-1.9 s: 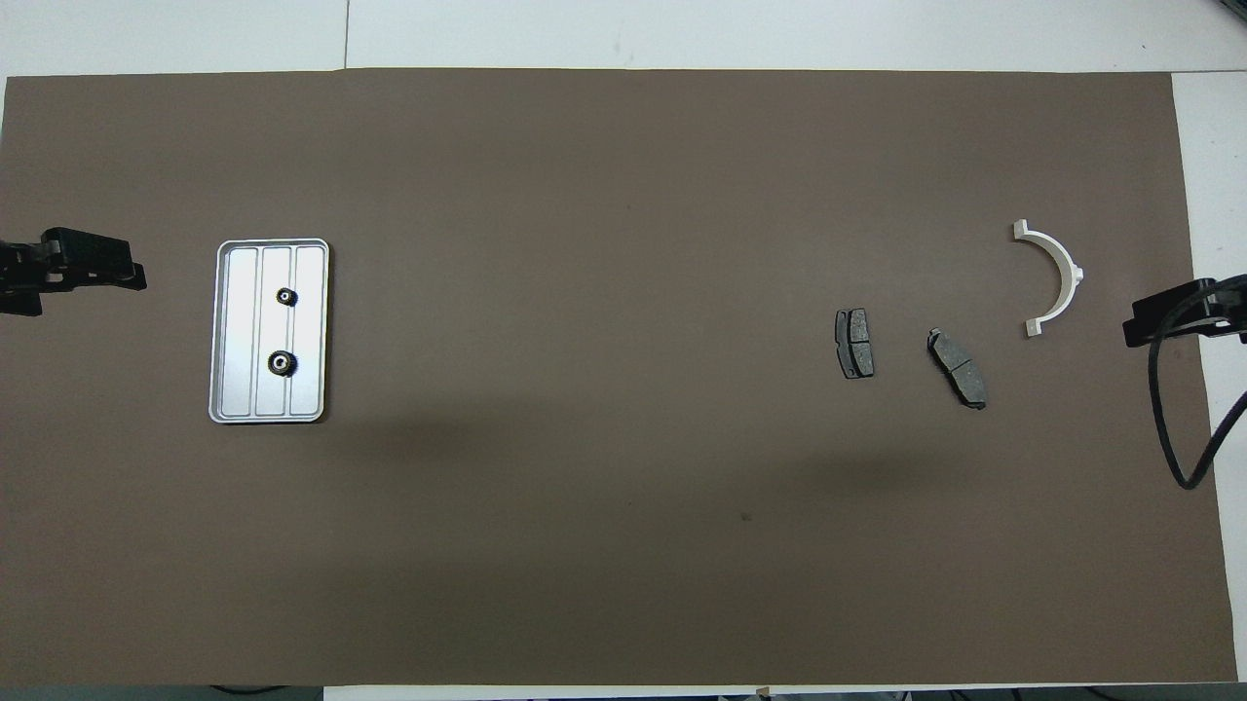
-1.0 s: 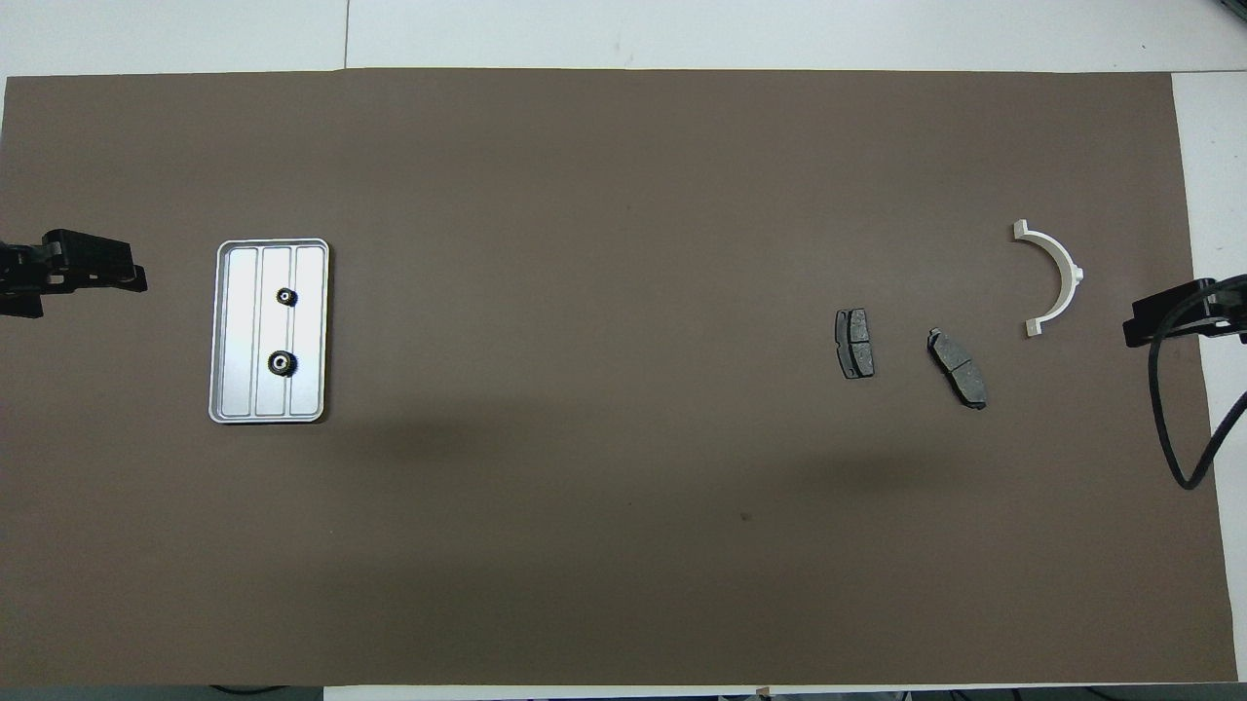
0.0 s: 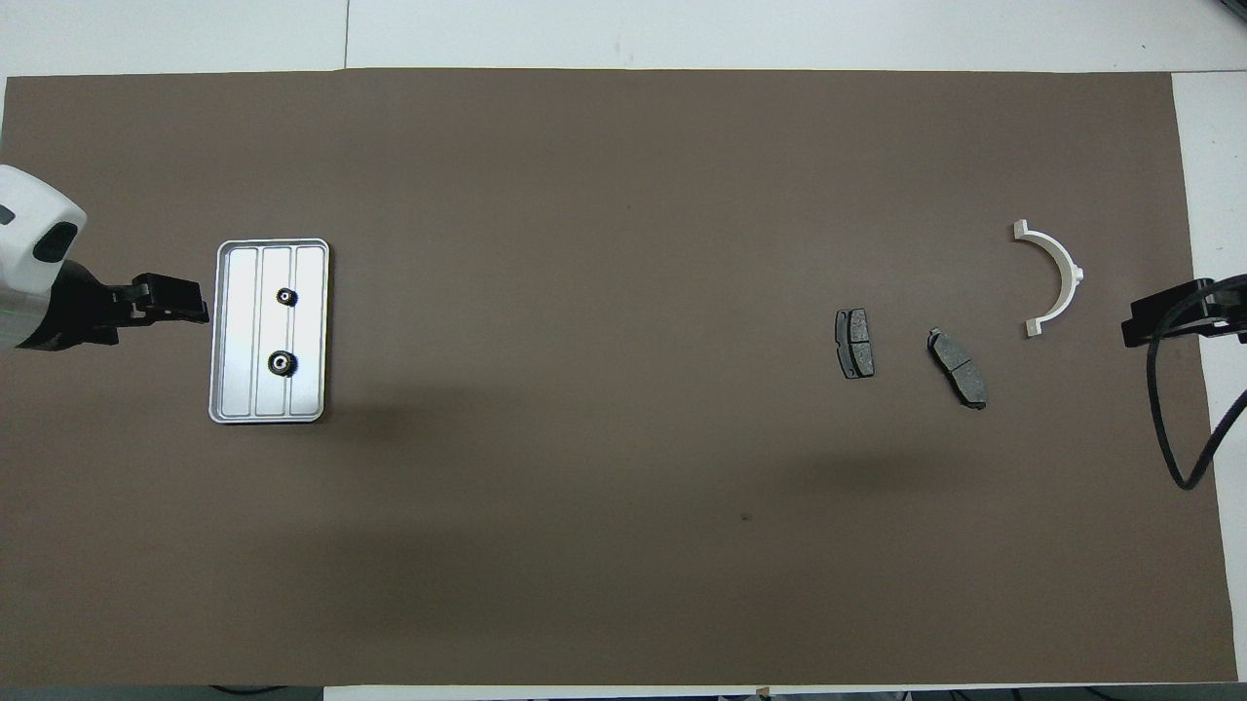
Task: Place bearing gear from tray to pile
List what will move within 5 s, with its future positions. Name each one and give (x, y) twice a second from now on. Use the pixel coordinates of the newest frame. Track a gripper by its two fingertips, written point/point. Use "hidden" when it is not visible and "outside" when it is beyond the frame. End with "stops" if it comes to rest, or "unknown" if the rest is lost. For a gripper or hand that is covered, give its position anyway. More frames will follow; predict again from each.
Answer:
larger black bearing gear: (283, 362) (283, 362) (283, 362) (283, 362) (283, 362) (283, 362) (287, 356) (299, 337) (383, 331) hidden hidden
robot's left gripper: (219, 317)/(137, 337) (253, 339)/(191, 347) (299, 346)/(242, 350) (298, 351)/(248, 354) (299, 352)/(250, 356) (298, 355)/(256, 357) (295, 354)/(267, 355) (290, 343)/(265, 345) (402, 313)/(375, 320) (555, 326)/(530, 339) (616, 320)/(594, 332)

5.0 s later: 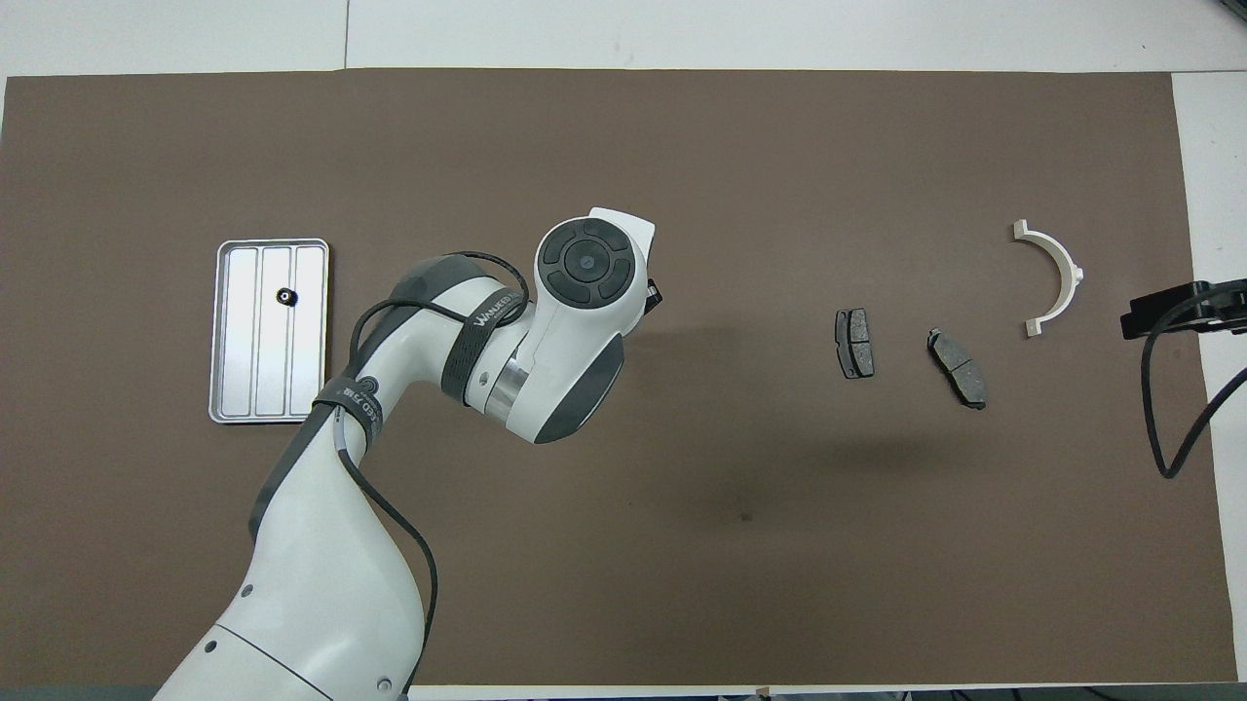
robot's left gripper: (617, 319)/(594, 332) (634, 339)/(613, 352) (637, 331)/(617, 346) (636, 332)/(616, 347) (639, 316)/(599, 346) (593, 286)/(539, 331) (492, 246)/(432, 286) (343, 272)/(271, 290) (303, 279)/(244, 286) (292, 287)/(248, 290) (289, 288)/(251, 290)
robot's right gripper: (1235, 321)/(1133, 326) (1222, 322)/(1123, 330) (1207, 319)/(1111, 328) (1180, 303)/(1087, 313) (1183, 299)/(1091, 309) (1172, 280)/(1081, 290) (1047, 194)/(961, 206) (839, 231)/(758, 238) (724, 291)/(646, 294) (647, 326)/(575, 327) (663, 314)/(592, 315)

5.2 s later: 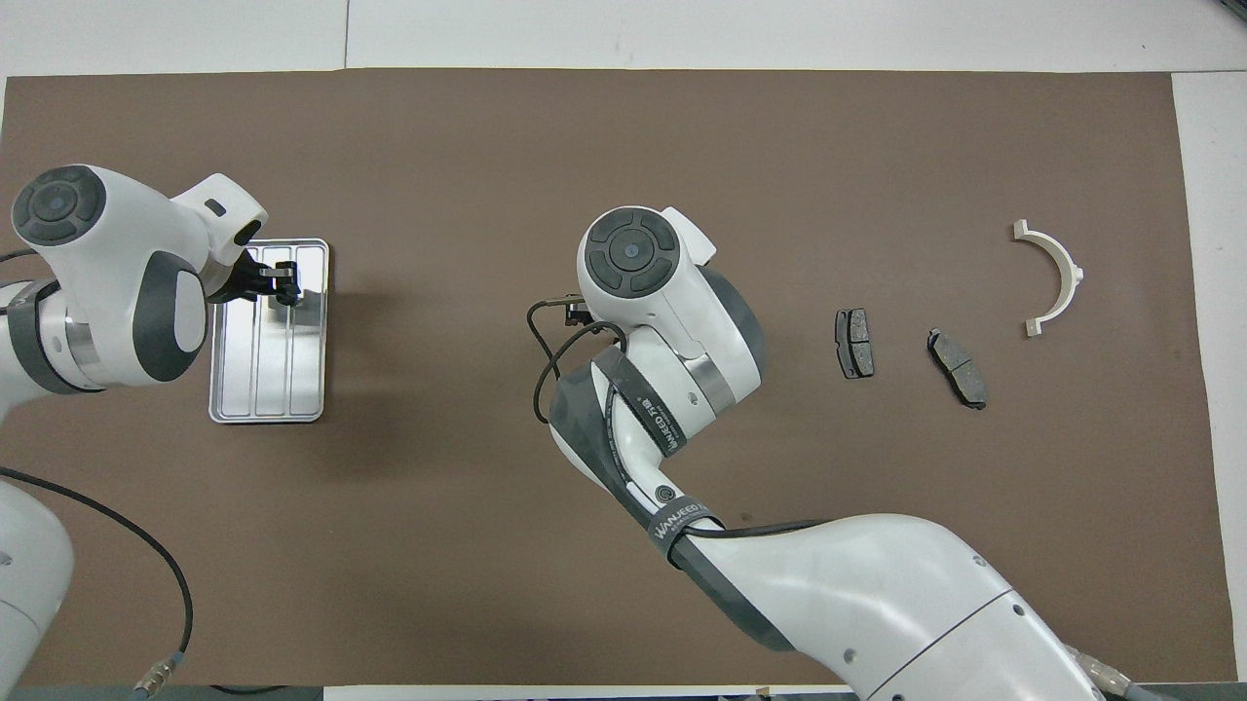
smaller black bearing gear: (286, 296) (286, 296) (286, 296) (286, 296) (286, 296) (278, 290) (302, 288) (359, 297) (401, 306) (408, 306) (436, 306)
robot's left gripper: (290, 287)/(254, 290) (294, 292)/(258, 294) (292, 293)/(263, 295) (289, 293)/(267, 294) (287, 293)/(269, 294) (285, 284)/(268, 286) (332, 280)/(314, 285) (409, 292)/(392, 298) (413, 297)/(396, 302) (418, 296)/(400, 302) (489, 292)/(471, 300)
robot's right gripper: (669, 321)/(600, 323) (672, 334)/(604, 335) (663, 337)/(595, 338) (665, 342)/(598, 343) (665, 344)/(598, 346) (664, 344)/(597, 346) (661, 344)/(594, 346) (655, 344)/(599, 346) (641, 346)/(613, 346) (657, 329)/(632, 328) (885, 218)/(855, 221)

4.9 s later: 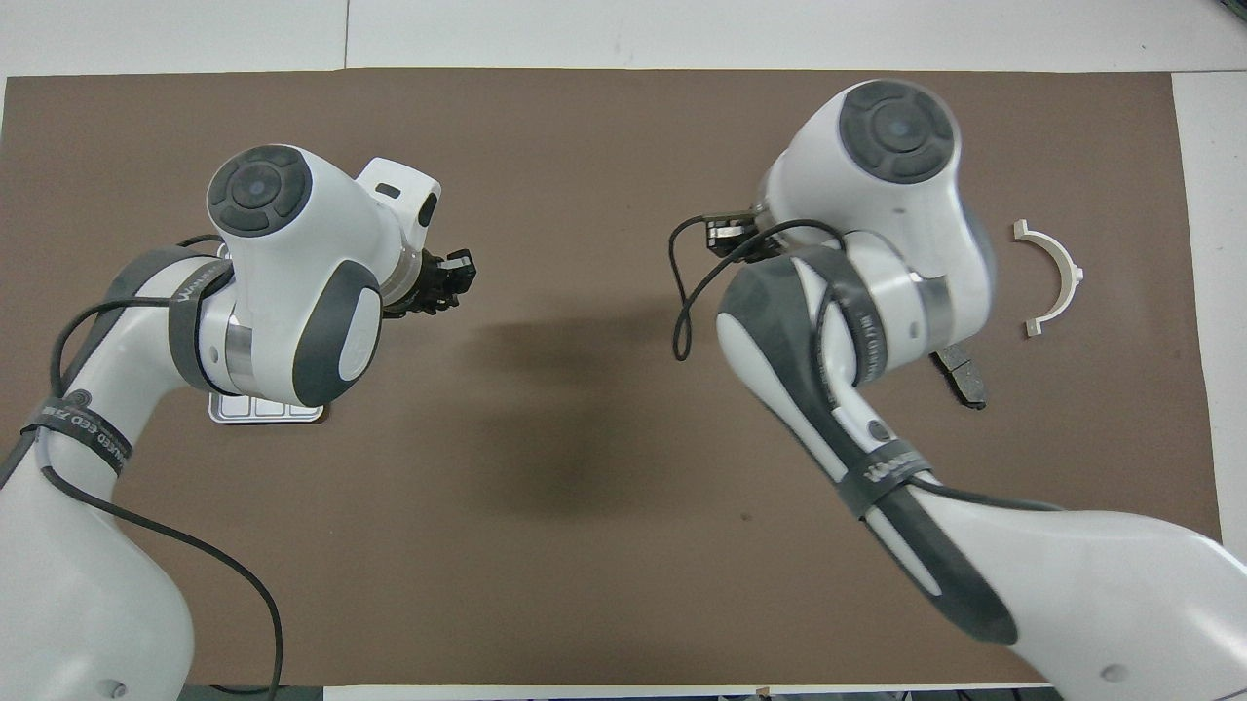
smaller black bearing gear: (436, 306) hidden hidden hidden hidden hidden hidden (635, 337) stops
robot's left gripper: (468, 292)/(450, 300) (613, 314)/(596, 323) (633, 320)/(617, 328) (648, 332)/(632, 340) (646, 329)/(631, 337) (645, 329)/(629, 337) (647, 328)/(625, 340) (661, 306)/(604, 341) (569, 234)/(511, 285) (386, 197)/(321, 255) (171, 242)/(88, 293)
robot's right gripper: (825, 232)/(796, 234) (1085, 223)/(1057, 229) (1038, 243)/(1012, 249) (1009, 257)/(985, 263) (999, 268)/(975, 273) (994, 271)/(970, 277) (1031, 261)/(961, 275) (1065, 247)/(989, 263) (1069, 246)/(993, 263) (918, 241)/(837, 244) (719, 307)/(640, 306)

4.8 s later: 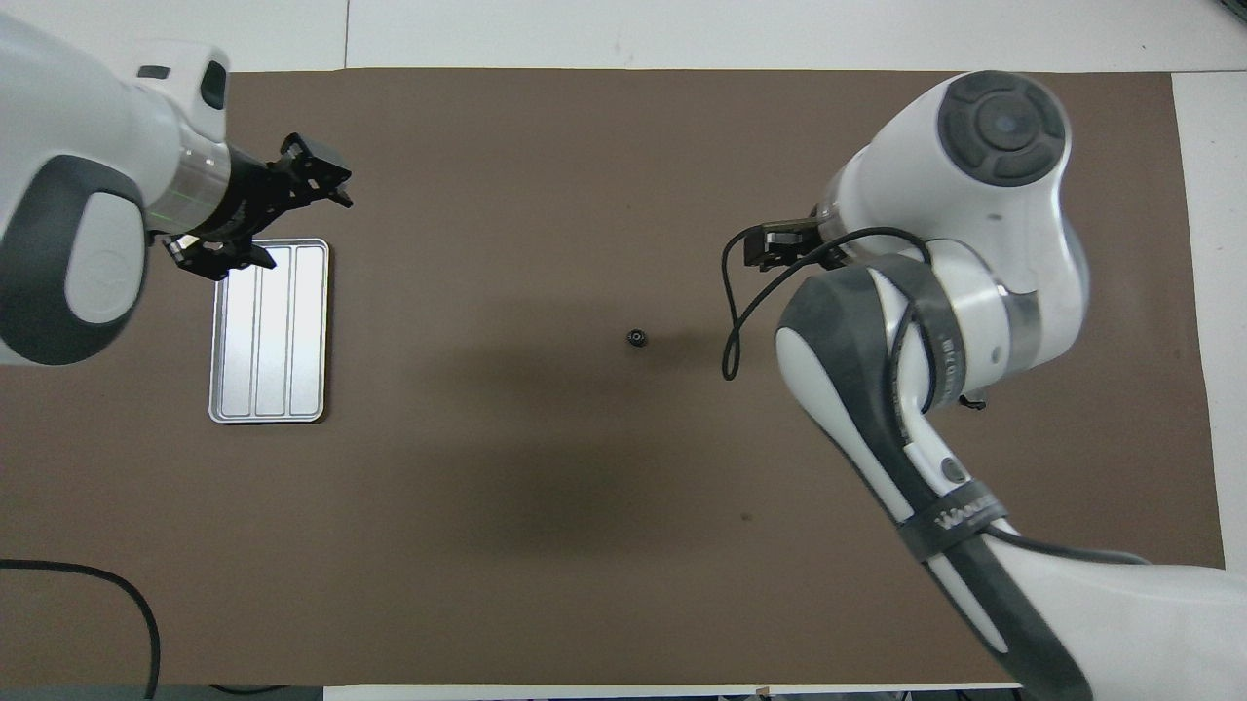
robot's left gripper: (228, 213)/(151, 268) (159, 268)/(71, 308) (164, 299)/(71, 332) (155, 312)/(62, 345) (149, 304)/(56, 337) (158, 303)/(64, 335) (159, 302)/(66, 334) (159, 302)/(66, 334) stops
robot's right gripper: (763, 293)/(682, 292) (681, 317)/(609, 318) (675, 321)/(606, 322) (673, 325)/(606, 326) (672, 334)/(608, 335) (661, 338)/(608, 339) (643, 339)/(626, 339) (647, 330)/(630, 330) (815, 236)/(795, 238) (962, 236)/(943, 239) (937, 262)/(920, 265)

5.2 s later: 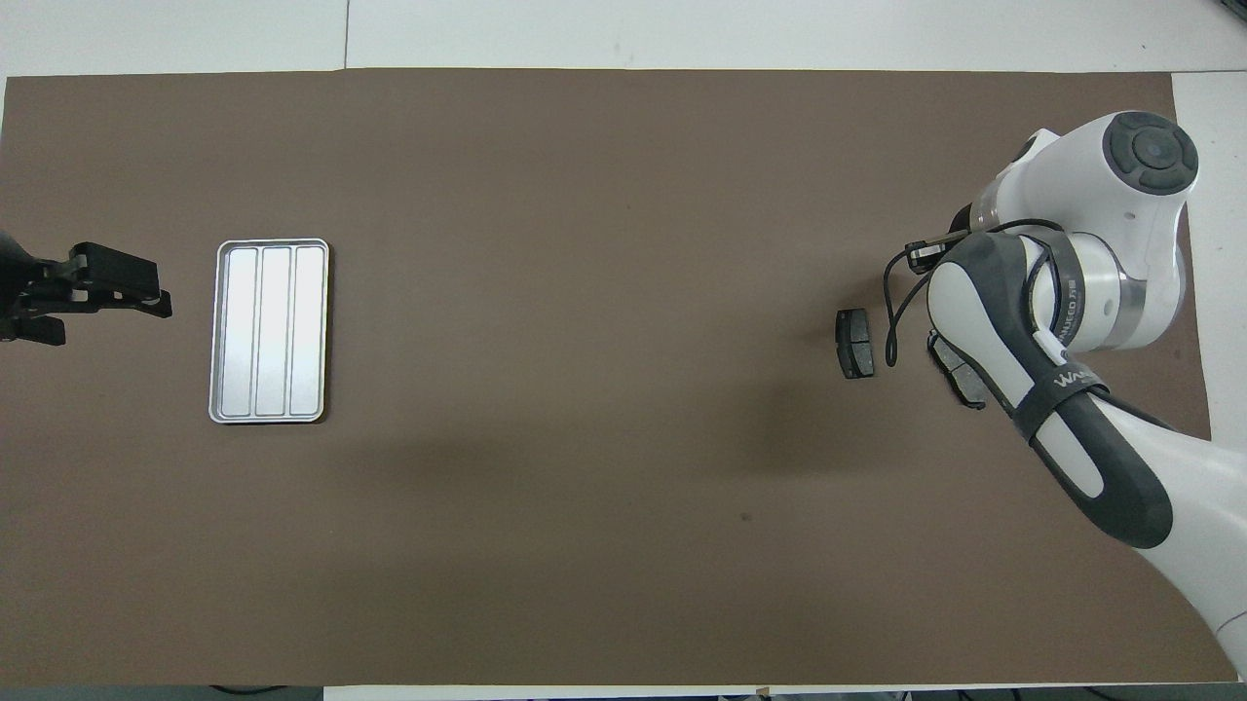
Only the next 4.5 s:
robot's right gripper: (941, 264)/(924, 267) (939, 265)/(922, 268) (934, 267)/(917, 270) (963, 260)/(900, 273) (1031, 222)/(951, 237) (1185, 264)/(1077, 284) (1184, 295)/(1079, 313) (1182, 318)/(1078, 334) (1191, 322)/(1087, 336) (1199, 325)/(1093, 335)

